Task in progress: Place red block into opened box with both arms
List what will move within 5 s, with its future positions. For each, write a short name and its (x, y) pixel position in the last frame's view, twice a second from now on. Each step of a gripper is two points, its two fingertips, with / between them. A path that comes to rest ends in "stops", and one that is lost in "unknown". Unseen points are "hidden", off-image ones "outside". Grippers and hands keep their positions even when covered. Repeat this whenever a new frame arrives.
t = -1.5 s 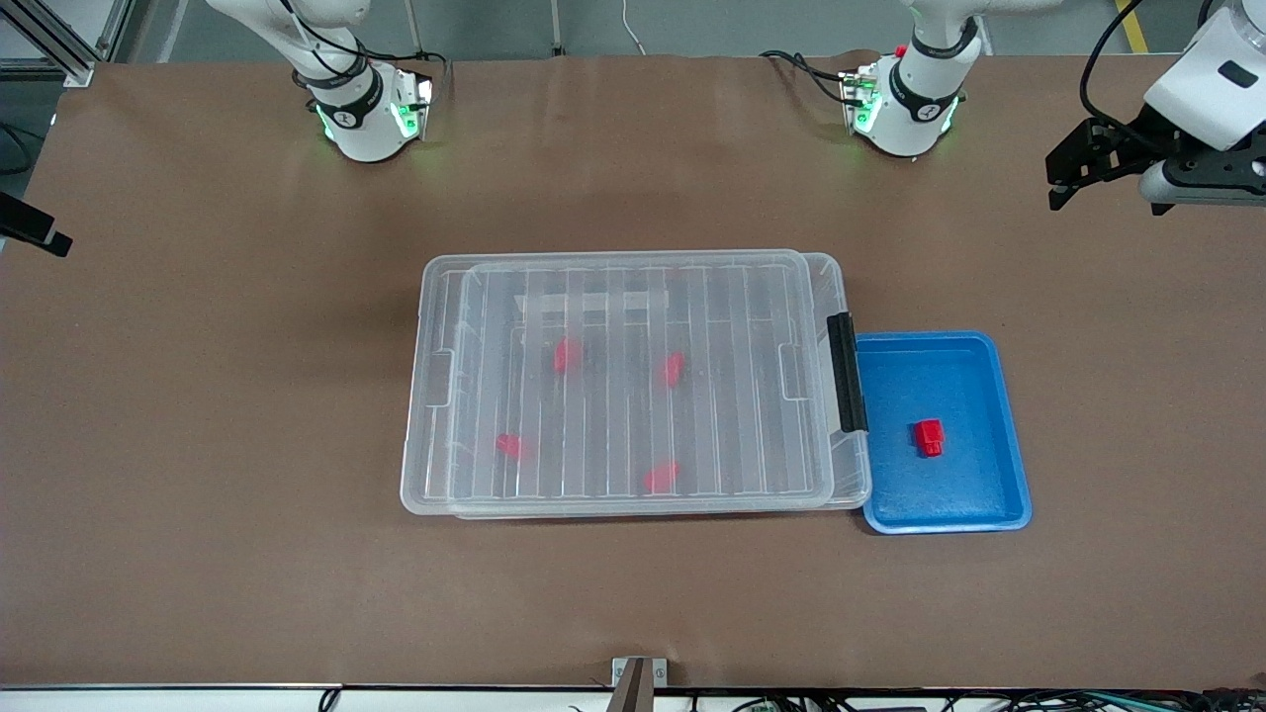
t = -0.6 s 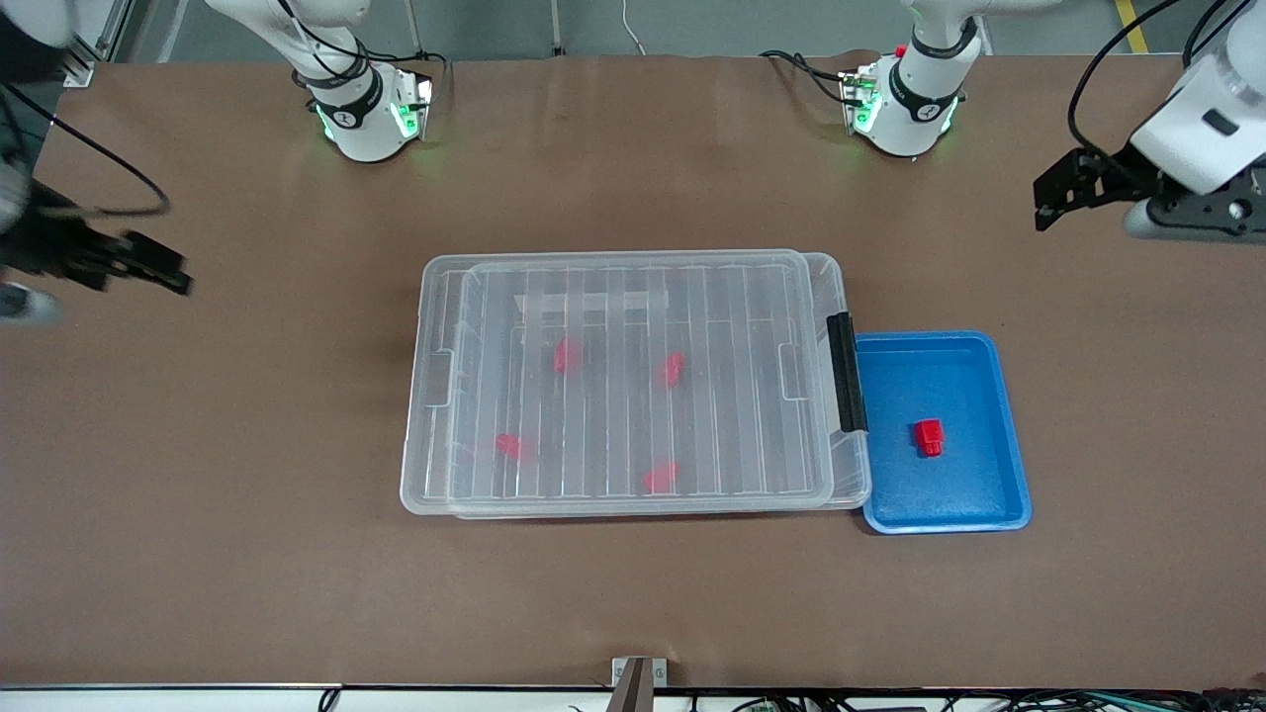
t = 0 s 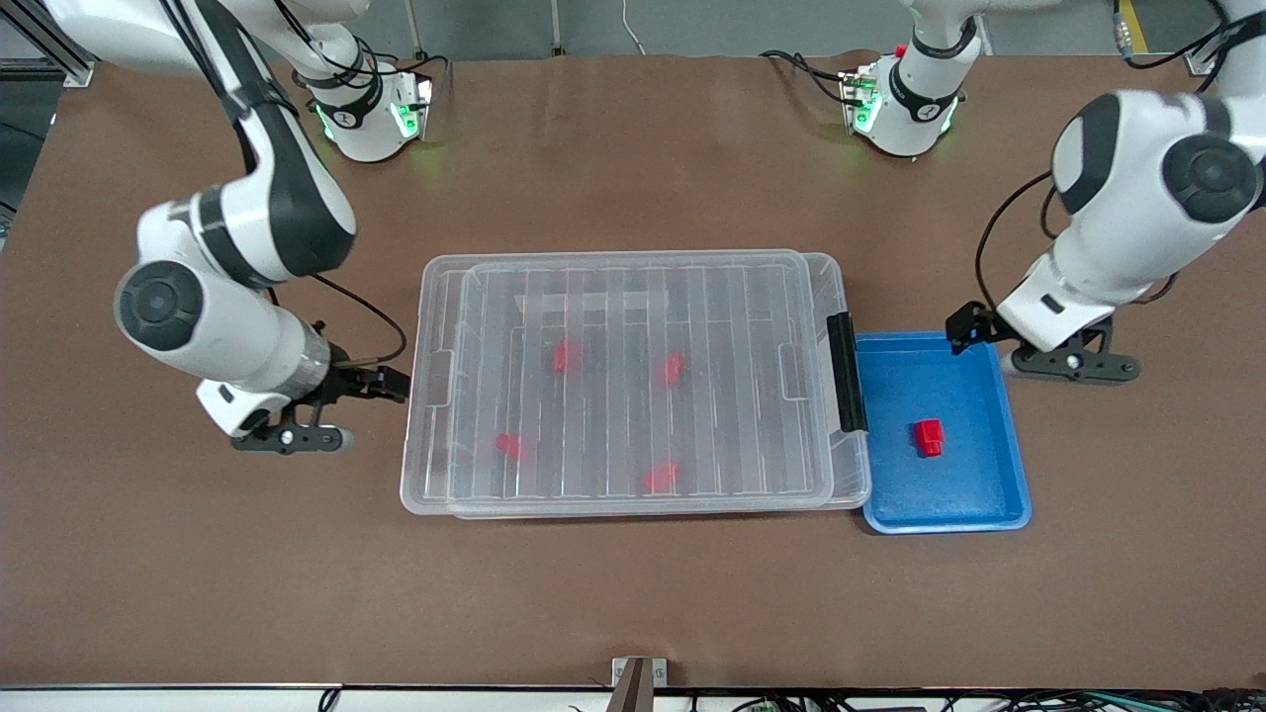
clear plastic lid: (615, 380) (611, 380) (606, 380) (591, 380) (549, 380) (511, 380) (484, 380) stops
red block: (930, 437) (930, 437) (930, 437) (930, 437) (949, 429) (892, 390) (837, 377) (785, 386) hidden hidden hidden
robot's left gripper: (957, 351)/(1025, 357) (927, 413)/(984, 417) (914, 436)/(958, 438) (915, 443)/(943, 442) (938, 439)/(958, 438) (876, 385)/(900, 383) (824, 373)/(846, 369) (766, 383)/(786, 379) (742, 385)/(761, 383) (732, 386)/(751, 385) (721, 389)/(763, 386)
robot's right gripper: (338, 396)/(401, 396) (371, 405)/(430, 403) (368, 409)/(428, 404) (340, 416)/(400, 408) (297, 418)/(356, 407) (261, 417)/(321, 404) (232, 415)/(292, 400) (217, 412)/(279, 399) (107, 346)/(183, 357) outside/(62, 273) outside/(61, 268)

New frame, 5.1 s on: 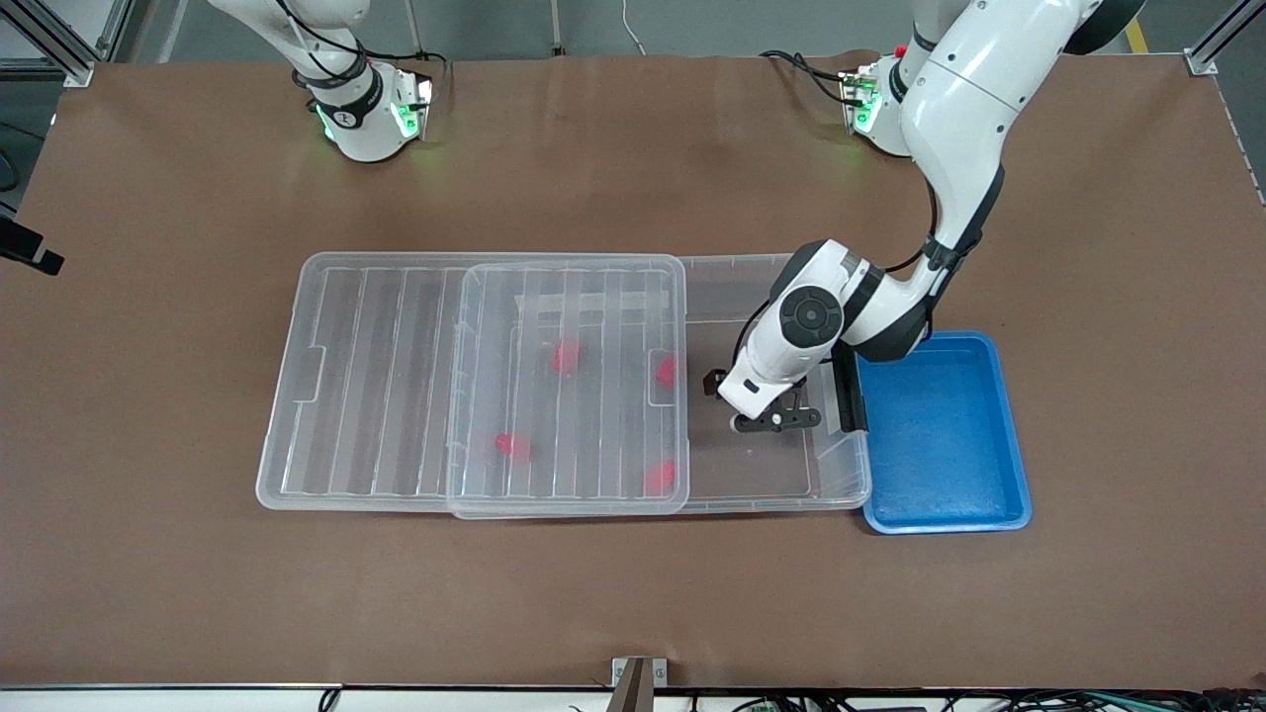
clear plastic lid: (483, 380) (483, 380) (490, 380) (510, 381) (529, 381) (554, 382) (586, 382) (609, 382) (622, 382) stops
robot's left gripper: (719, 394)/(769, 391) (742, 395)/(801, 389) (809, 382)/(879, 371) (937, 352)/(1019, 342) (1028, 291)/(1118, 288) (1064, 240)/(1153, 244) (1080, 226)/(1170, 230) (1074, 227)/(1162, 233) (1072, 227)/(1161, 233) (1073, 228)/(1162, 233) (1082, 227)/(1172, 232)
robot's right gripper: outside/(59, 269) (112, 362)/(140, 361) (237, 391)/(238, 391) (290, 386)/(290, 386) (315, 385)/(316, 385) (355, 388)/(356, 388) (389, 391)/(390, 391) (406, 395)/(407, 395) (418, 396)/(419, 396) (322, 397)/(361, 395) (95, 325)/(161, 338)

